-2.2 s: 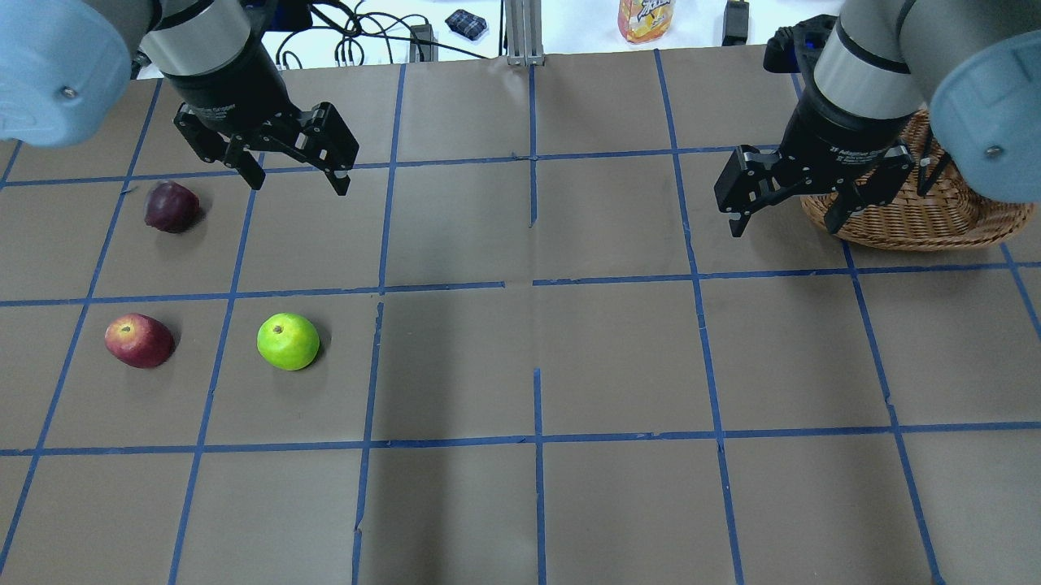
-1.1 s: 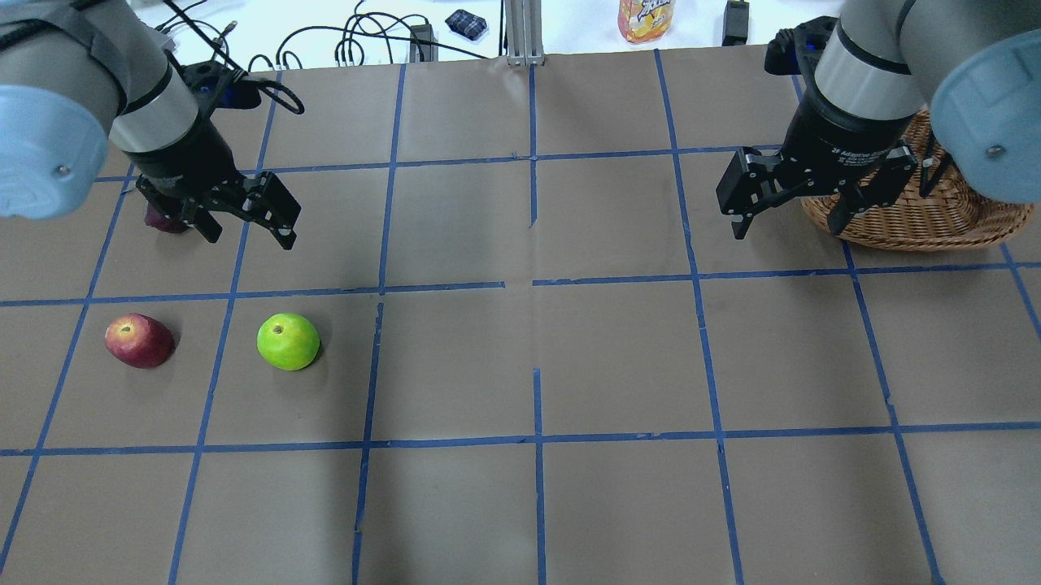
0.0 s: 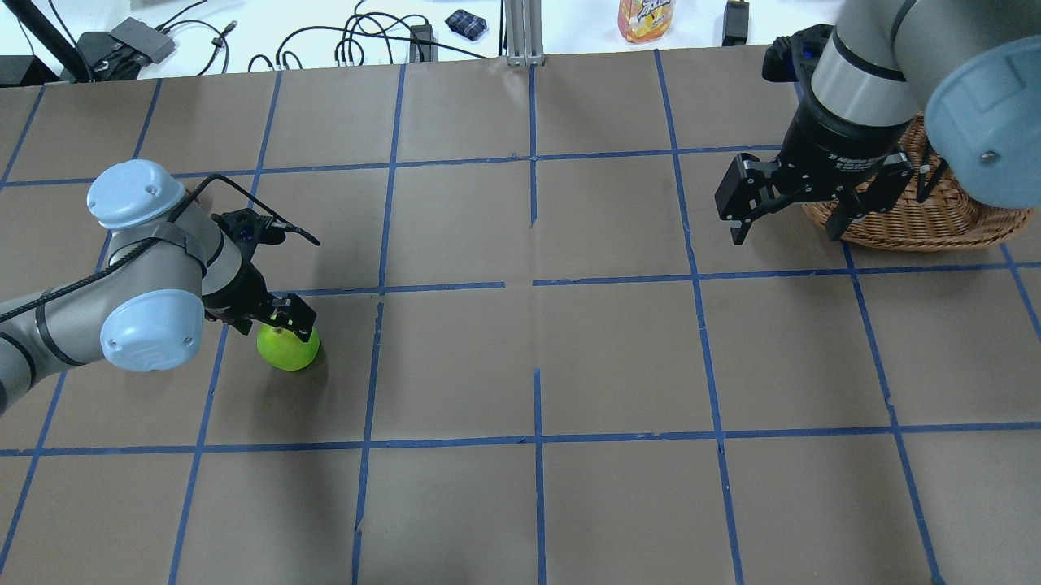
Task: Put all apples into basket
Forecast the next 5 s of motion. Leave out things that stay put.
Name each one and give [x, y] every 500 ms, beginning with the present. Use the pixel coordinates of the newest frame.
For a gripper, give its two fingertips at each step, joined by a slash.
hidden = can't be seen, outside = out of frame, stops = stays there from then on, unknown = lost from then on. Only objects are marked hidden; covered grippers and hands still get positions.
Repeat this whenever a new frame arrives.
green apple: [288, 341] [288, 341] [296, 321] [381, 260] [473, 239] [515, 256] [524, 270] stops
robot's left gripper: [252, 328]/[306, 334] [263, 342]/[316, 346] [273, 324]/[321, 322] [353, 270]/[403, 259] [471, 251]/[518, 233] [496, 273]/[547, 254] [460, 252]/[516, 232] [306, 223]/[368, 217] [143, 248]/[203, 256] [98, 304]/[153, 314] [112, 324]/[165, 334]
robot's right gripper: [739, 237]/[827, 233] [739, 238]/[826, 234] [739, 237]/[826, 233] [738, 234]/[825, 230] [739, 235]/[825, 231] [736, 236]/[821, 233] [721, 225]/[801, 223] [661, 201]/[734, 203] [559, 213]/[625, 216] [510, 230]/[571, 236] [499, 243]/[557, 249]

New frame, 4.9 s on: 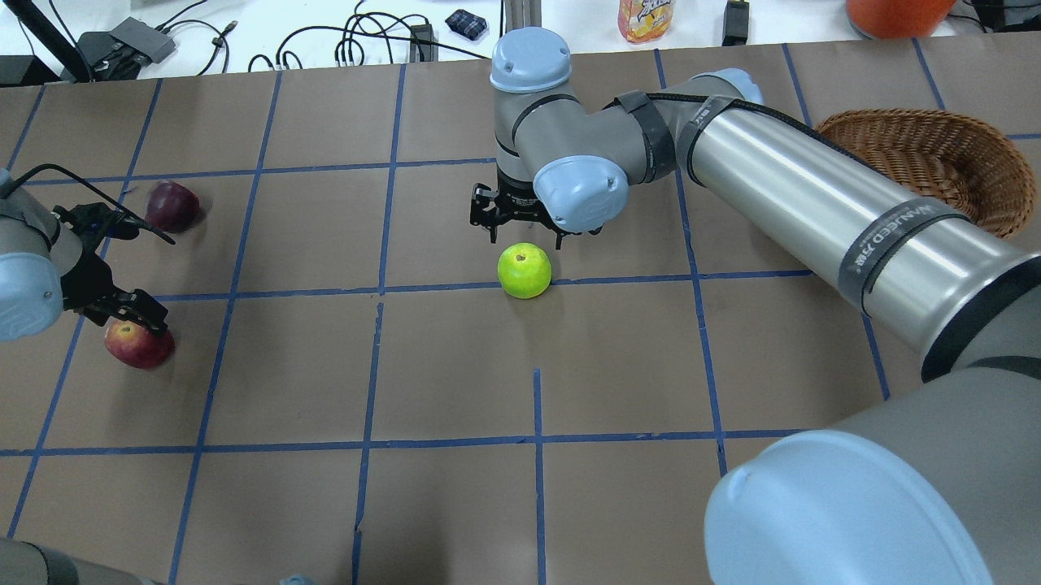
green apple: [524, 270] [525, 271] [528, 268] [562, 232] [620, 199] [791, 175] [961, 151] [978, 165] [965, 179] [965, 181] hidden
red apple: [140, 340] [140, 340] [140, 339] [144, 336] [173, 327] [316, 294] [460, 262] [512, 277] [521, 278] stops
robot's left gripper: [111, 323]/[164, 333] [112, 327]/[163, 339] [112, 332]/[163, 342] [120, 337]/[167, 346] [145, 328]/[191, 330] [276, 286]/[326, 276] [435, 274]/[477, 248] [493, 291]/[533, 264] [493, 278]/[540, 246] [411, 243]/[465, 215] [236, 224]/[296, 217]
robot's right gripper: [499, 241]/[557, 247] [501, 252]/[557, 258] [503, 260]/[556, 265] [509, 241]/[559, 246] [605, 170]/[660, 180] [803, 130]/[864, 130] [931, 143]/[991, 134] [952, 160]/[1007, 148] [940, 174]/[996, 162] [934, 150]/[999, 134] [787, 134]/[854, 124]

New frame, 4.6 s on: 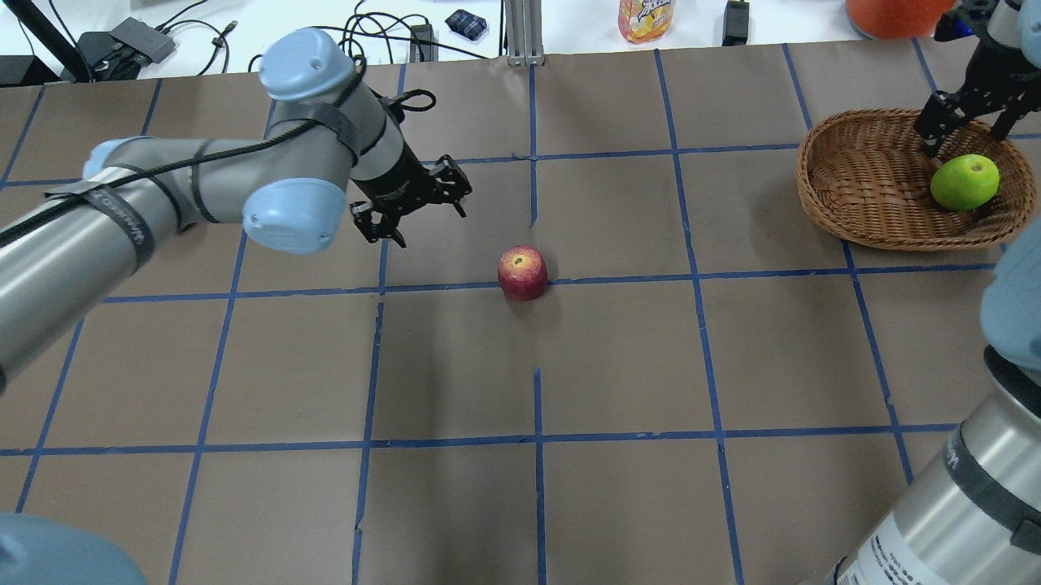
red apple: [522, 273] [522, 273] [522, 273] [522, 273] [522, 273] [522, 273] [522, 273] [539, 257] [619, 206] [751, 187] [882, 168]
dark purple apple: hidden hidden [172, 206] [172, 206] [172, 206] [172, 206] [172, 206] [179, 208] [223, 217] [329, 241] [436, 266]
robot's left gripper: [366, 237]/[422, 214] [199, 220]/[258, 220] [130, 204]/[177, 226] [110, 195]/[146, 224] [120, 189]/[155, 219] [138, 193]/[173, 220] [153, 196]/[187, 221] [161, 198]/[189, 218] [205, 214]/[239, 228] [325, 248]/[368, 249] [446, 278]/[492, 276]
robot's right gripper: [909, 141]/[974, 124] [739, 136]/[806, 131] [585, 182]/[650, 191] [523, 232]/[582, 246] [501, 254]/[558, 268] [496, 261]/[551, 275] [497, 273]/[551, 286] [507, 262]/[552, 273] [595, 203]/[645, 216] [783, 164]/[840, 169] [883, 173]/[937, 170]

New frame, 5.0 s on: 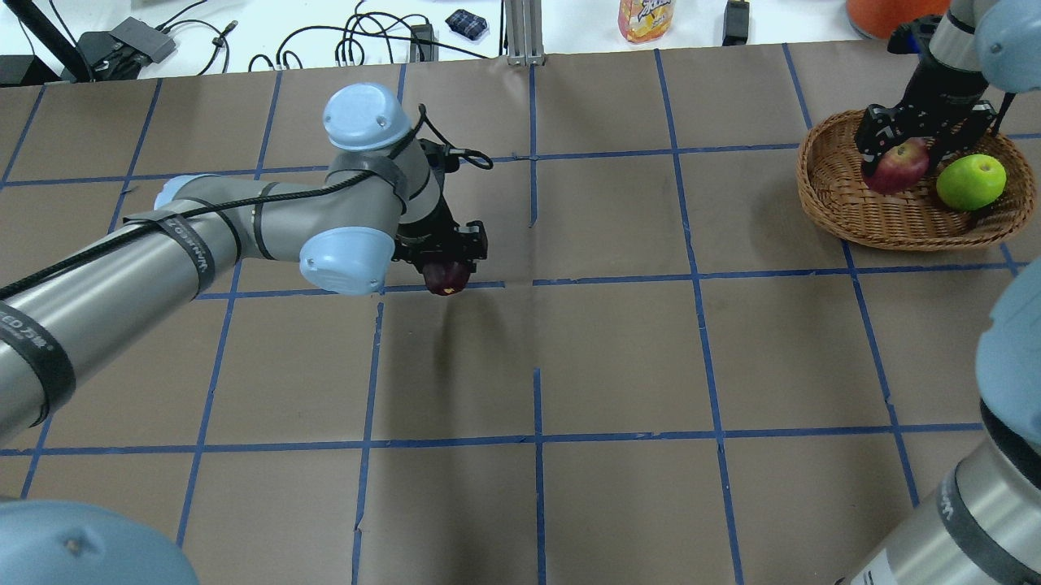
red apple: [895, 166] [900, 174] [905, 183] [908, 187] [908, 187] [908, 187] hidden hidden hidden [908, 187] [908, 187]
dark purple apple: [446, 268] [479, 274] [513, 280] [529, 283] [529, 283] [529, 283] [529, 283] [529, 283] [529, 283] [530, 281] [614, 231]
robot's left gripper: [454, 281]/[500, 278] [503, 289]/[548, 282] [505, 286]/[560, 274] [462, 269]/[524, 255] [345, 260]/[420, 255] [228, 236]/[309, 239] [217, 237]/[301, 232] [239, 236]/[323, 227] stops
robot's right gripper: [886, 174]/[939, 171] [892, 182]/[942, 177] [892, 194]/[948, 189] [875, 171]/[940, 167] [708, 167]/[776, 168] [566, 219]/[631, 221] [499, 254]/[559, 259] [497, 273]/[555, 277] [498, 283]/[555, 288] [510, 284]/[556, 287] [589, 218]/[640, 226]

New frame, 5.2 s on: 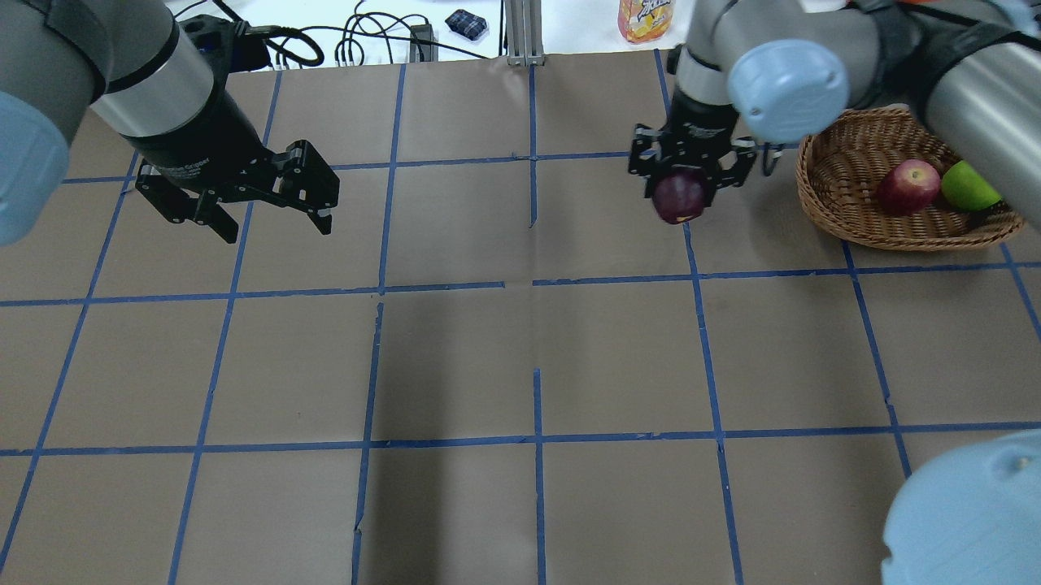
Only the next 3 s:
dark purple apple: [678, 193] [841, 171] [875, 172] [860, 169] [855, 174] [862, 182] hidden
robot's right gripper: [661, 191]/[715, 198] [812, 169]/[868, 171] [850, 174]/[902, 171] [847, 173]/[908, 169] [829, 166]/[900, 159] [737, 203]/[818, 200] [734, 236]/[823, 234]

